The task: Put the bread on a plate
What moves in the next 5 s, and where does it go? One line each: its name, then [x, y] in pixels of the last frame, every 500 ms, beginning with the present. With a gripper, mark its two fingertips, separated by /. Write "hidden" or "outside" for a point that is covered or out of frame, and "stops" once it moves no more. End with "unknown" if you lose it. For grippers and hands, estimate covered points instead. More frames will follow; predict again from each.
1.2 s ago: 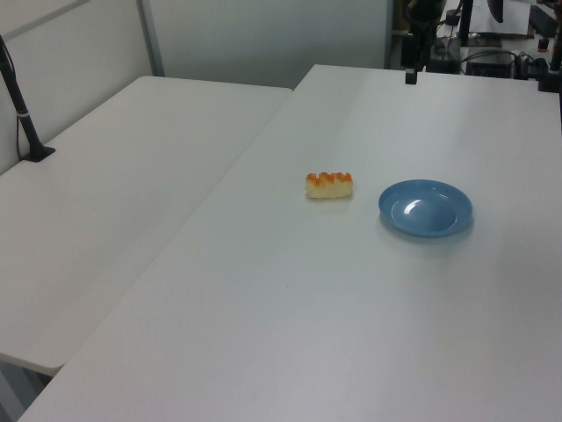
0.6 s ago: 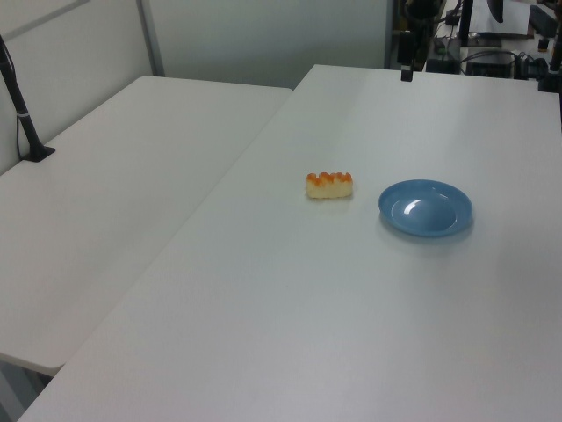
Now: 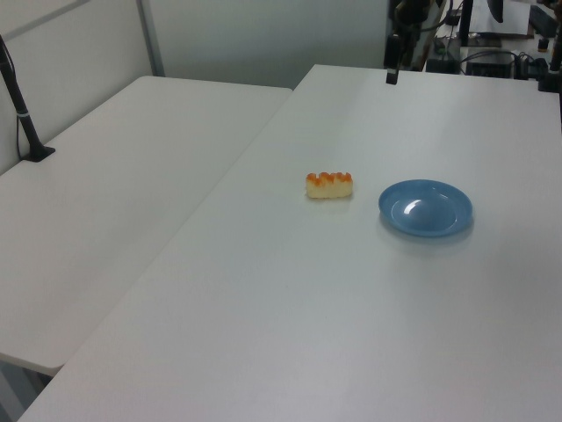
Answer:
toy bread roll: [329, 186] [329, 186] [329, 186] [329, 185] [329, 183] [327, 181] [342, 171] [378, 159] [413, 187] [421, 209] [421, 209]
gripper: [405, 68]/[392, 85] [368, 105]/[354, 123] [349, 145]/[339, 165] [338, 173]/[331, 196] [334, 176]/[329, 192] [332, 180]/[329, 190] [332, 156]/[328, 164] [383, 154]/[382, 163] [416, 177]/[417, 189] [416, 171]/[418, 196] [398, 137]/[392, 161]

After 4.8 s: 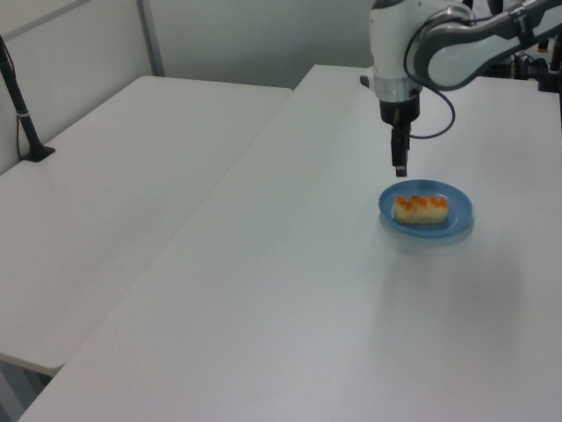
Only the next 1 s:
gripper: [405, 153]/[403, 178] [394, 94]/[383, 115] [408, 50]/[395, 65]

